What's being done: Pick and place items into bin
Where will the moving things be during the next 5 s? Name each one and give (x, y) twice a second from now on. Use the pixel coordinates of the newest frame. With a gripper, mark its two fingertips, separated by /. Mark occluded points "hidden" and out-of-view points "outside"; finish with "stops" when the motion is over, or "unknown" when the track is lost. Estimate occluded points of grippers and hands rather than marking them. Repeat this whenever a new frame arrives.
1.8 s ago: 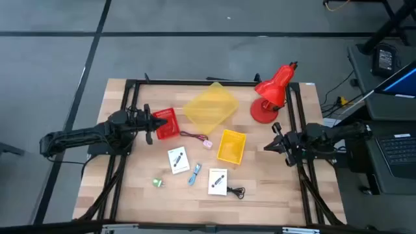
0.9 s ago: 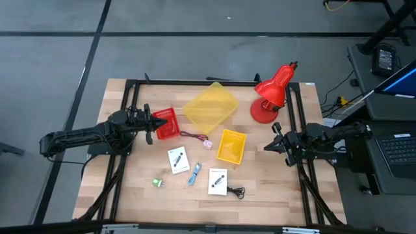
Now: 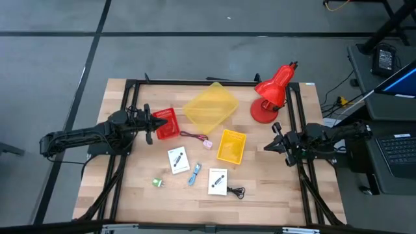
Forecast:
robot's left gripper: (168, 121)/(168, 121) (168, 121)/(168, 122) (168, 121)/(168, 122) (168, 121)/(168, 122) (168, 121)/(168, 121) (168, 121)/(168, 121) (168, 128)/(168, 128) (168, 123)/(168, 123) (175, 120)/(175, 120) (180, 123)/(180, 123) (186, 130)/(186, 130)
robot's right gripper: (264, 149)/(264, 148) (264, 148)/(264, 148) (264, 148)/(264, 148) (264, 149)/(264, 148) (264, 148)/(264, 148) (265, 148)/(265, 148) (264, 142)/(264, 142) (263, 136)/(263, 136) (263, 129)/(263, 129) (251, 132)/(251, 132) (245, 129)/(245, 129)

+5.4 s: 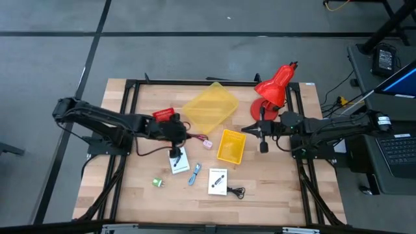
robot's left gripper: (191, 138)/(191, 138) (200, 139)/(200, 140) (202, 132)/(201, 140) (204, 130)/(203, 140) (210, 134)/(208, 144) (214, 140)/(210, 148) (212, 140)/(209, 149) (210, 142)/(207, 150) (210, 142)/(206, 150) (208, 140)/(205, 148) (208, 142)/(206, 146)

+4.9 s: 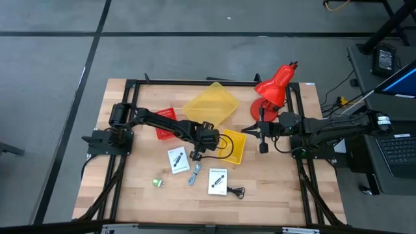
pink charger plug: hidden hidden hidden (206, 140) (205, 137) (206, 132) (206, 124) (197, 121) (181, 119) (172, 120) hidden
robot's left gripper: (208, 142)/(206, 146) (206, 145)/(204, 149) (208, 145)/(205, 150) (207, 138)/(205, 143) (205, 133)/(203, 138) (206, 129)/(205, 135) (204, 121)/(205, 127) (195, 118)/(197, 123) (178, 117)/(181, 122) (168, 117)/(170, 122) (162, 120)/(165, 124)

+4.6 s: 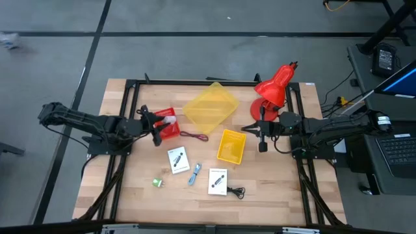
robot's left gripper: (168, 118)/(170, 123) (160, 121)/(163, 125) (162, 122)/(164, 126) (163, 120)/(165, 125) (163, 119)/(166, 124) (171, 123)/(173, 128) (180, 136)/(181, 139) (184, 153)/(184, 154) (186, 159)/(186, 159) (183, 161)/(183, 161) (173, 166)/(173, 166)
robot's right gripper: (241, 128)/(241, 128) (241, 121)/(241, 121) (242, 116)/(242, 116) (242, 116)/(242, 116) (242, 116)/(242, 116) (242, 116)/(242, 116) (242, 118)/(242, 118) (241, 122)/(241, 122) (234, 133)/(234, 133) (213, 154)/(213, 154) (198, 158)/(198, 158)

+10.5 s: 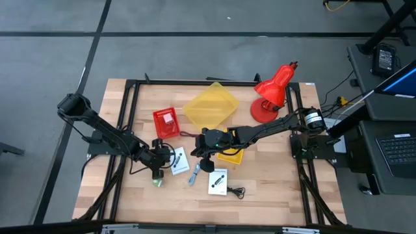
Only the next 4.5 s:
robot's left gripper: (170, 161)/(170, 161) (170, 162)/(170, 162) (169, 162)/(169, 162) (172, 162)/(172, 162) (172, 161)/(172, 162) (174, 162)/(174, 162) (176, 162)/(176, 162) (176, 163)/(176, 163) (175, 163)/(175, 163) (178, 163)/(178, 163)

